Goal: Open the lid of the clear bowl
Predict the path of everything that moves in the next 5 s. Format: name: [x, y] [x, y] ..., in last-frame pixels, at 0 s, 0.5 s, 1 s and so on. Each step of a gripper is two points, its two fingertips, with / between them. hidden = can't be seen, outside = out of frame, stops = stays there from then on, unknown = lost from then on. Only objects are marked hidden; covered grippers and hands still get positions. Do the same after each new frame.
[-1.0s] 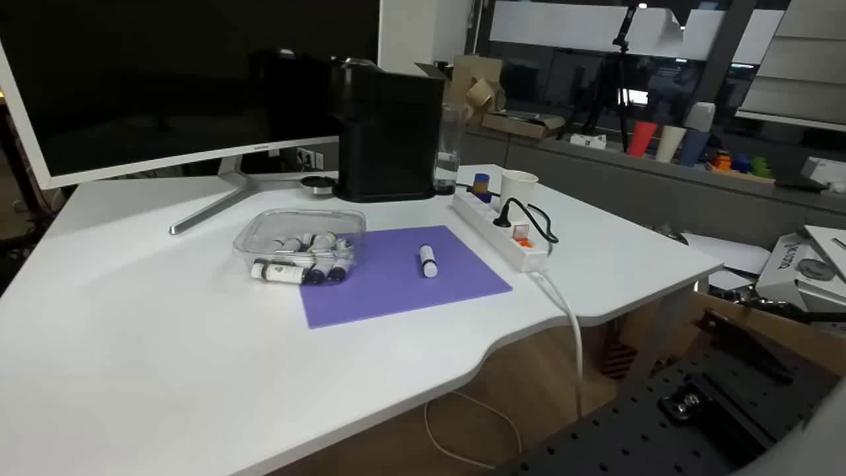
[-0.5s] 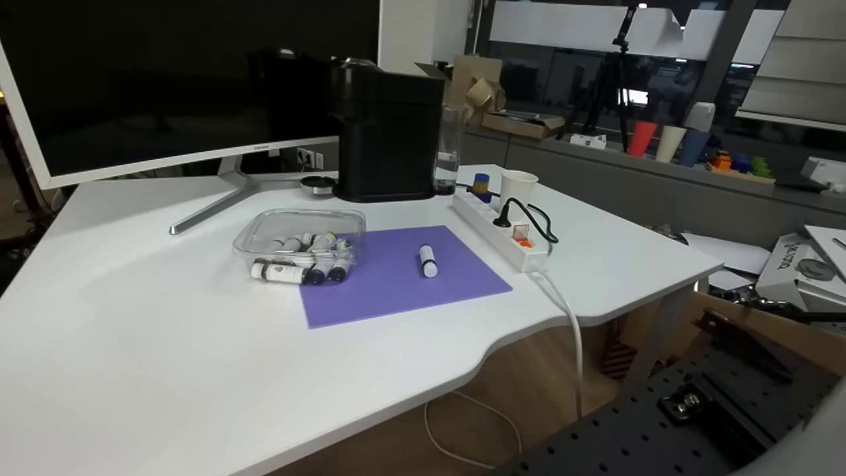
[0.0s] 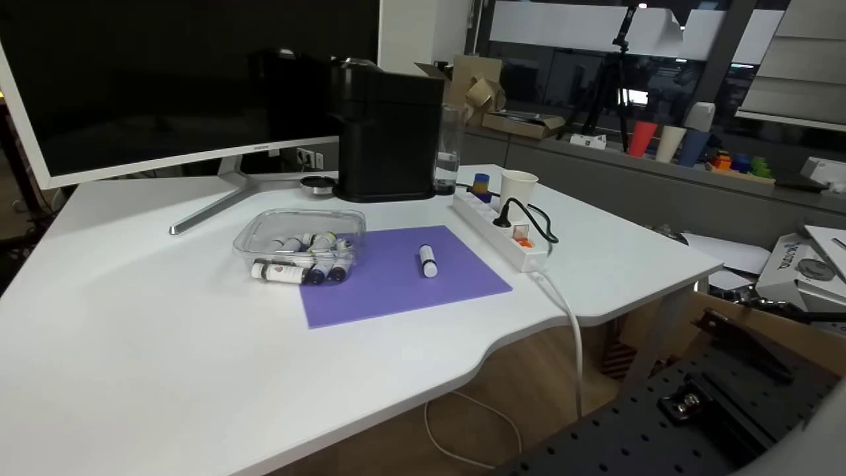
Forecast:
gripper: outside [482, 31]/[440, 59] [422, 107]/[397, 146] [413, 161]/[399, 203] [412, 155]/[402, 200] [410, 166]/[399, 219] [409, 198]/[388, 251] [396, 204]/[370, 254] [390, 209]/[361, 258] [389, 207]/[360, 255] [378, 194]/[350, 241]

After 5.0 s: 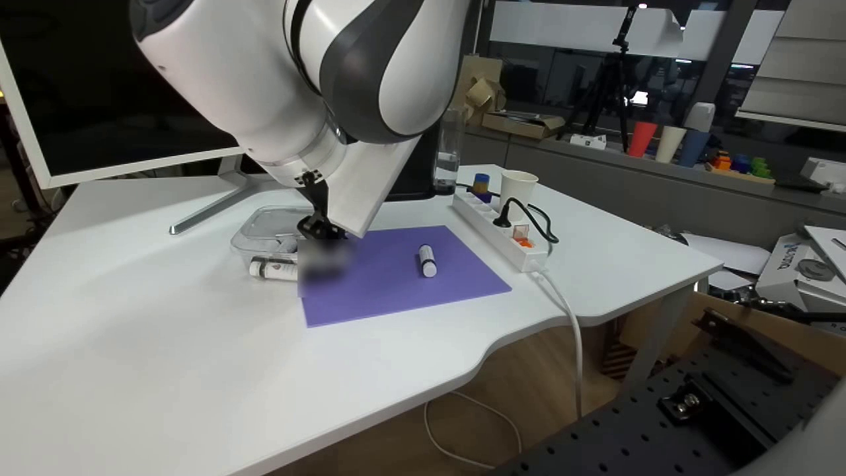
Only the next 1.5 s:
clear plastic lid: [297, 226] [302, 205] [308, 173] [318, 194]
gripper: [378, 194]/[350, 241] [366, 176]/[337, 221] [352, 122]/[319, 163] [355, 66]/[318, 104]

